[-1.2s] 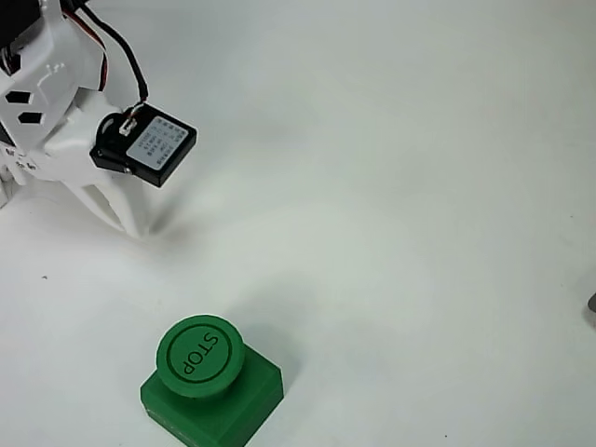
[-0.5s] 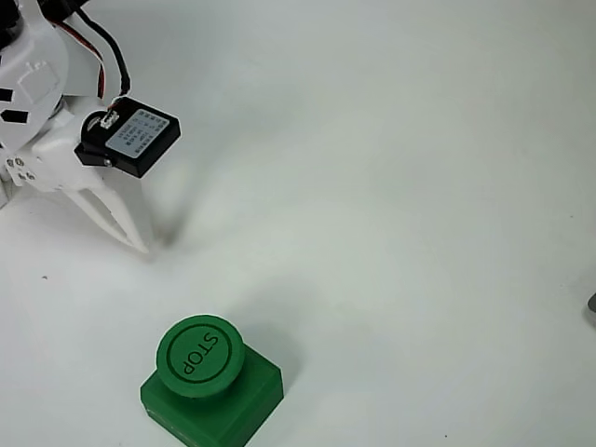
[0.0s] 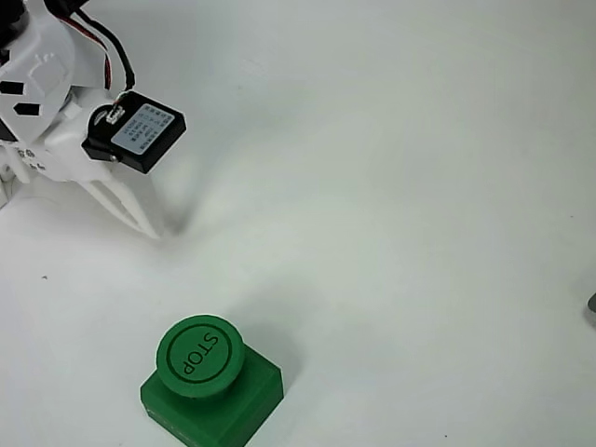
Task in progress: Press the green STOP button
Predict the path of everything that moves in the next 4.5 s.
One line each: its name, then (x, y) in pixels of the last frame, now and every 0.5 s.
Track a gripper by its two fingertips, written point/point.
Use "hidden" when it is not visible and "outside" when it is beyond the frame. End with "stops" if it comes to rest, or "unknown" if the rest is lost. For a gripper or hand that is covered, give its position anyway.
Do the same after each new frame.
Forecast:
white robot gripper: (155, 238)/(162, 236) (122, 221)/(130, 223) (98, 234)/(108, 240) (125, 278)/(136, 284) (156, 314)/(168, 320) (175, 314)/(187, 321) (181, 324)/(193, 335) (183, 330)/(194, 339) stops

